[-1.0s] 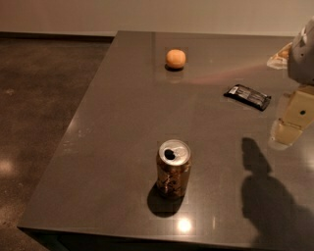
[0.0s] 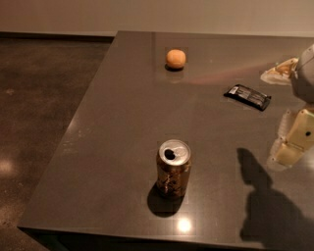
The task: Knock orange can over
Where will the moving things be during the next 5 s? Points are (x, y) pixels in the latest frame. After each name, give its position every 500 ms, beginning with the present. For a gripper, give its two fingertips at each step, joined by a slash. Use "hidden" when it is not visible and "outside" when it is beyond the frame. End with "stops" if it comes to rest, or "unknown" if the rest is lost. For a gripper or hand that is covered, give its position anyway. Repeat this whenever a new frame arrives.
orange soda can: (174, 169) (174, 169) (174, 169) (174, 169) (174, 169) (174, 169) (173, 170) (174, 166) (181, 153) (194, 139) (202, 133)
robot gripper: (261, 77)/(272, 167) (242, 94)/(254, 191) (216, 106)/(223, 208) (196, 112)/(195, 213) (185, 119)/(178, 218) (177, 124)/(165, 217) (168, 136)/(159, 197) (163, 142)/(160, 177) (170, 128)/(168, 163) (182, 116)/(180, 148) (191, 113)/(189, 144)

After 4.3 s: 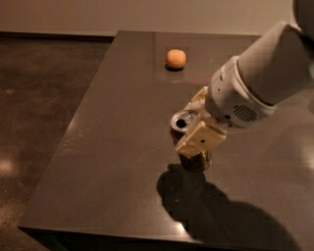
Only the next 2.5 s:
orange soda can: (191, 141) (199, 135) (207, 129) (212, 125) (211, 125) (207, 129)
robot gripper: (179, 117)/(177, 150) (188, 114)/(186, 145) (197, 111)/(196, 140) (202, 109)/(202, 137) (201, 109)/(201, 138) (198, 113)/(198, 141)

